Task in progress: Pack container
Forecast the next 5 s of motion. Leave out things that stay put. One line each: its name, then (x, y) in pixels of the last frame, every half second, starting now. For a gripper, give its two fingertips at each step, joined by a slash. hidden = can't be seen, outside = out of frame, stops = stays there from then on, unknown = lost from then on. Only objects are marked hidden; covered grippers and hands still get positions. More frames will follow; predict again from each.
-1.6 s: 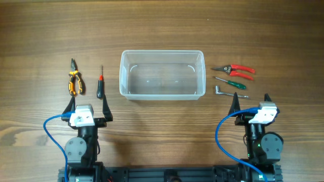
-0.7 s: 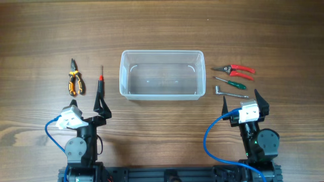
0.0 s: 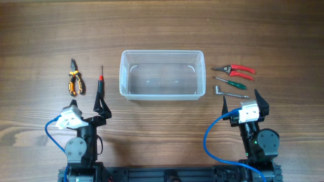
robot's right gripper: (225, 97)/(253, 90) (225, 97)/(253, 90) (214, 101)/(240, 89) (229, 84)/(258, 80) (232, 23)/(260, 21) (234, 21)/(263, 15) (235, 49)/(260, 40) (231, 81)/(247, 64) (226, 75)/(233, 68) (240, 74)/(247, 65) (239, 80)/(246, 72)

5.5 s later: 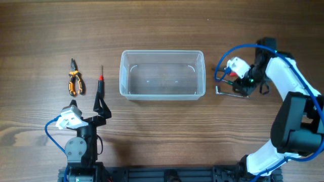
green-handled screwdriver: (231, 83) (232, 82) (232, 81) (232, 81) (232, 81) (232, 79) (228, 62) (222, 42) (189, 53) (162, 65) (163, 79)
robot's right gripper: (234, 92)/(241, 84) (233, 87)/(241, 78) (233, 87)/(241, 79) (233, 88)/(239, 81) (235, 84)/(237, 82) (235, 82)/(235, 81) (233, 76)/(234, 75) (225, 46)/(225, 45) (173, 54)/(173, 52) (167, 70)/(168, 68) (167, 84)/(168, 78)

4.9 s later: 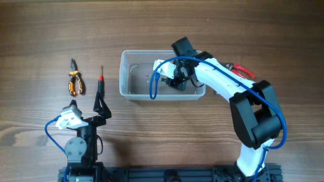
robot's right gripper: (168, 82)/(168, 80) (165, 82)/(167, 72) (205, 59)/(212, 46) (239, 83)/(249, 67) (238, 83)/(252, 69) (242, 74)/(259, 62) (234, 69)/(255, 62) (233, 71)/(252, 64) (235, 73)/(251, 65) (233, 77)/(246, 71) (229, 74)/(242, 73)

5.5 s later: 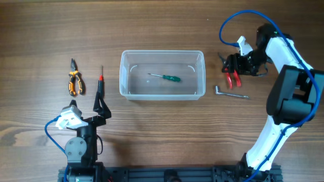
green-handled screwdriver: (165, 77) (165, 77) (165, 77) (165, 77) (165, 77) (165, 77) (165, 77) (165, 77) (165, 77) (165, 77) (162, 84)
red-handled snips: (229, 71) (229, 71) (230, 71) (231, 71) (231, 71) (230, 71) (230, 68) (233, 61) (224, 28) (163, 56) (166, 62)
robot's right gripper: (222, 71)/(236, 72) (227, 68)/(242, 67) (232, 70)/(242, 68) (233, 74)/(247, 71) (233, 74)/(245, 73) (230, 75)/(240, 72) (234, 74)/(237, 73) (237, 62)/(238, 62) (224, 30)/(225, 29) (168, 55)/(169, 54) (172, 58)/(174, 55)

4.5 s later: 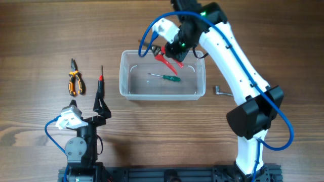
green-handled screwdriver: (165, 77) (162, 84) (159, 91) (157, 95) stops
red-handled snips: (163, 56) (166, 62) (169, 67) (171, 70) stops
robot's right gripper: (168, 55)/(169, 54) (172, 58)/(174, 55) (176, 46)/(183, 39) (225, 44)/(248, 38) (211, 66)/(233, 59) (202, 73)/(224, 59) (211, 69)/(232, 55) (231, 89)/(246, 71) (232, 92)/(245, 74) (228, 101)/(239, 84) (227, 101)/(236, 87)

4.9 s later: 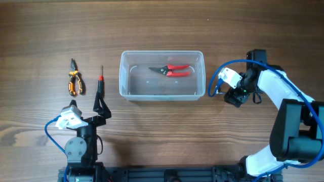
silver L-shaped socket wrench: (231, 94) (231, 94) (231, 92) (237, 86) (241, 84) stops
robot's right gripper: (227, 101)/(236, 87) (226, 102)/(235, 89) (229, 95)/(233, 90) (229, 87)/(233, 85) (231, 82)/(250, 81) (231, 90)/(251, 83) (240, 89)/(251, 81) (243, 85)/(248, 82) (234, 87)/(250, 78) (236, 88)/(243, 84) (234, 94)/(243, 90)

